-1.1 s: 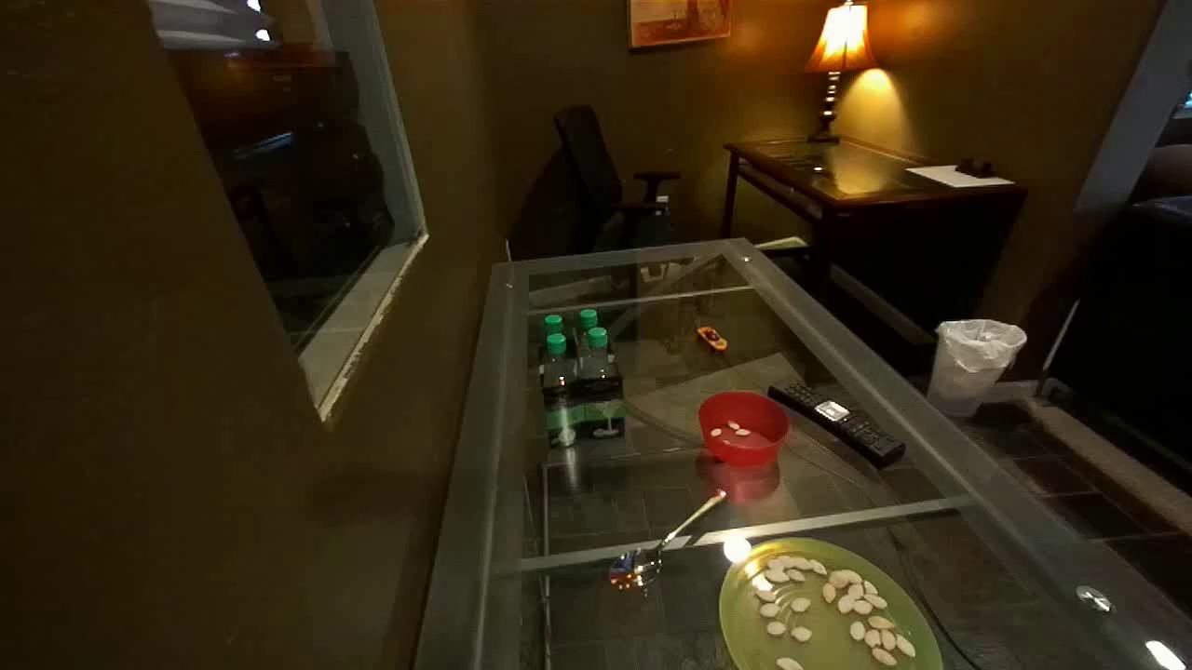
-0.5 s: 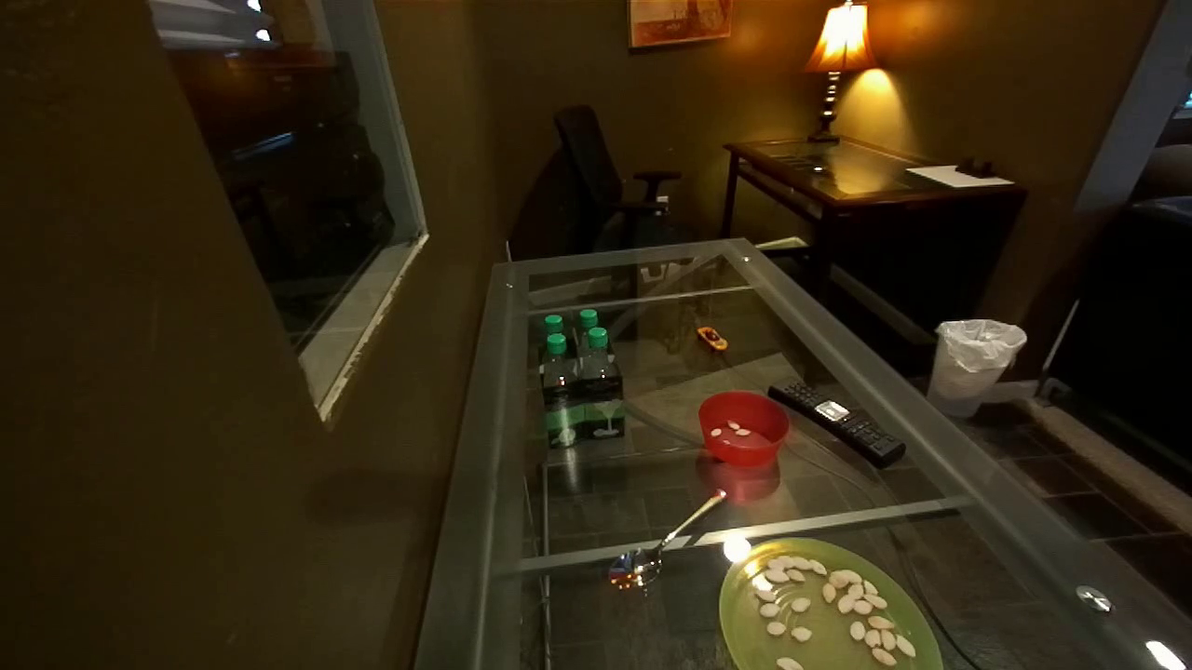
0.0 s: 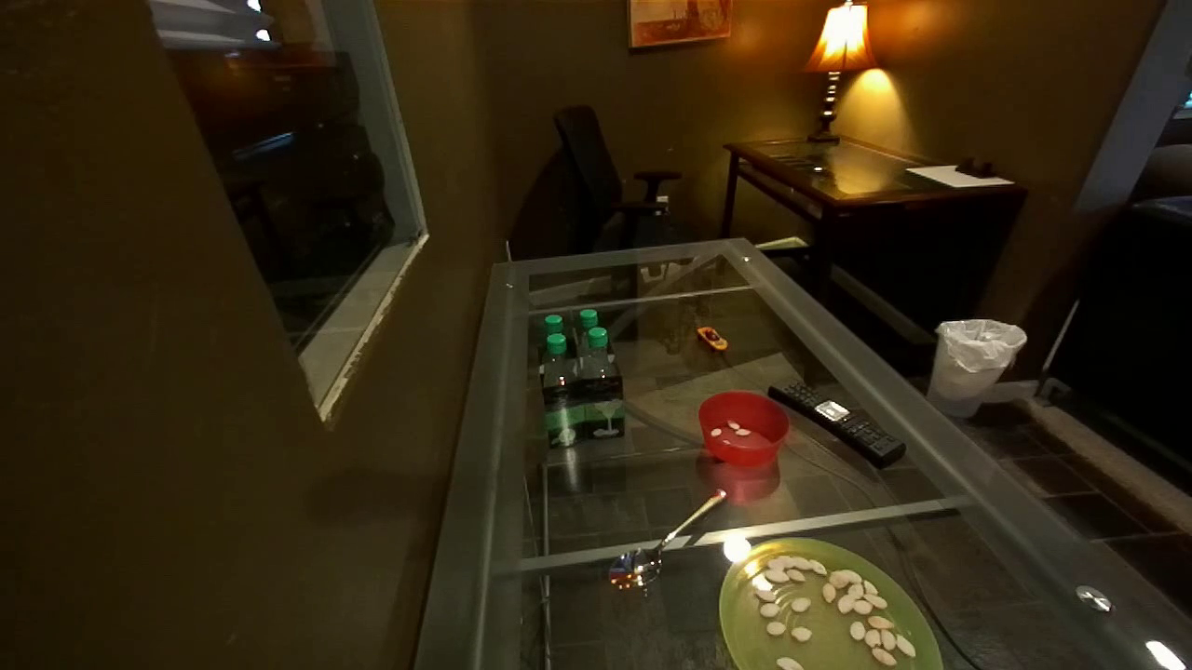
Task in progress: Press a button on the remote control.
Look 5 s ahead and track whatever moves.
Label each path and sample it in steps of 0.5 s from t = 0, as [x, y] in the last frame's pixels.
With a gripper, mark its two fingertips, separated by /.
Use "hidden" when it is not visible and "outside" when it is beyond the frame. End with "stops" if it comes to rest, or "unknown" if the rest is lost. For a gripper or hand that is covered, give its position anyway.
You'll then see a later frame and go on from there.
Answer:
gripper: outside outside outside [1166, 310]/[1136, 342] [1064, 384]/[1045, 396] [993, 424]/[993, 424] [945, 427]/[945, 427] [945, 426]/[945, 427] [928, 421]/[928, 421] [907, 444]/[906, 444] [885, 447]/[884, 447]

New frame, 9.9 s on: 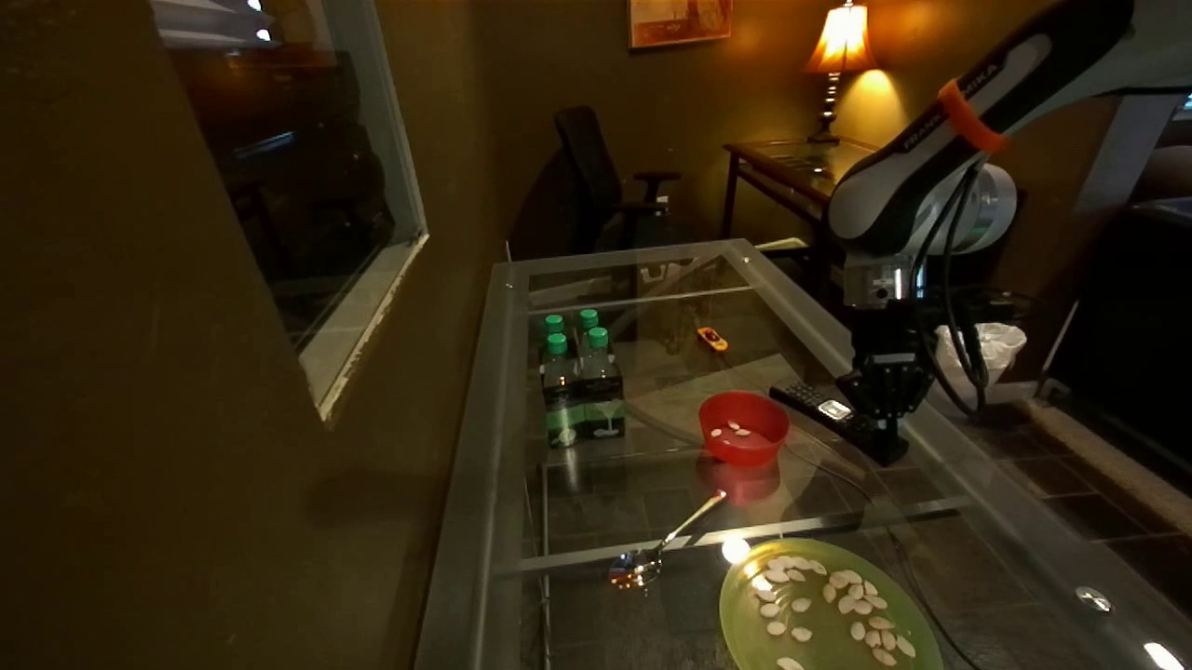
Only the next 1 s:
gripper: [890, 446]/[889, 447] [904, 452]/[903, 452] [913, 431]/[907, 435]

